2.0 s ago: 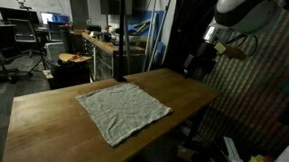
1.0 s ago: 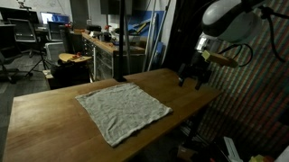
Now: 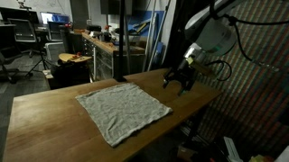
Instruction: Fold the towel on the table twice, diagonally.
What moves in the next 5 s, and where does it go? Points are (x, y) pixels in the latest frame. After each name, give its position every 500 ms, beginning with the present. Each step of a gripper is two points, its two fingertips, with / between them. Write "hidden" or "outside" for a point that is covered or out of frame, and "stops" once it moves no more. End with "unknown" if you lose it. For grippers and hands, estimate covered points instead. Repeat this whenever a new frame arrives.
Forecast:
light grey towel: (121, 110) (121, 110) (121, 110) (121, 110) (121, 110) (122, 110) (123, 110) (125, 109) (128, 108) (125, 108) (121, 108)
gripper: (178, 95)/(165, 89) (177, 104)/(163, 98) (180, 105)/(166, 100) (178, 105)/(165, 102) (177, 110)/(163, 107) (172, 112)/(163, 111) (164, 109)/(163, 109) (168, 97)/(168, 98) (165, 88)/(165, 88) (151, 82)/(150, 82) (137, 79)/(137, 79)

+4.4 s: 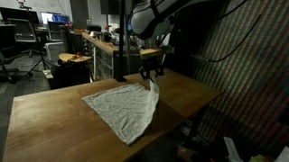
light grey towel: (126, 108) (122, 108) (119, 108) (118, 106) (117, 105) (116, 104) (113, 103) (112, 103) (112, 103) (112, 104) (112, 106)
gripper: (154, 83)/(154, 83) (139, 80)/(139, 80) (129, 78)/(129, 78) (124, 79)/(124, 79) (122, 77)/(122, 77) (117, 76)/(117, 76) (108, 76)/(108, 76) (106, 76)/(106, 76) (107, 77)/(106, 77) (105, 76)/(100, 79) (111, 66)/(98, 73)

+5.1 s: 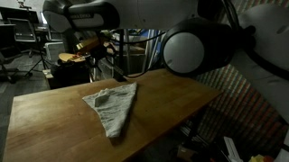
gripper: (117, 63)/(103, 71) (137, 70)/(124, 77) (145, 75)/(132, 77) (148, 78)/(136, 79) (146, 80)/(135, 79) (143, 76)/(133, 73) (141, 79)/(131, 75) (139, 81)/(129, 77) (140, 83)/(131, 80) (138, 85)/(130, 81) (133, 84)/(130, 83)

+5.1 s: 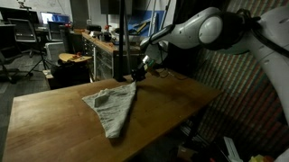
light grey towel: (112, 106) (113, 106) (114, 105) (114, 105) (117, 106) (117, 109) (116, 112) (116, 115) (115, 115) (113, 116) (109, 118)
gripper: (133, 84)/(131, 84) (136, 82)/(135, 82) (136, 81)/(136, 81) (137, 82)/(136, 82) (139, 78)/(139, 78) (137, 75)/(136, 76) (137, 77)/(136, 78) (142, 72)/(141, 72) (139, 69)/(139, 70) (121, 78)/(121, 79) (95, 87)/(95, 88)

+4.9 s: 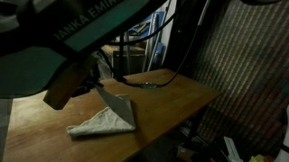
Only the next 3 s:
light grey towel: (110, 117) (107, 122) stops
gripper: (101, 85)/(101, 85) (85, 93)/(81, 98) (86, 89)/(70, 101) stops

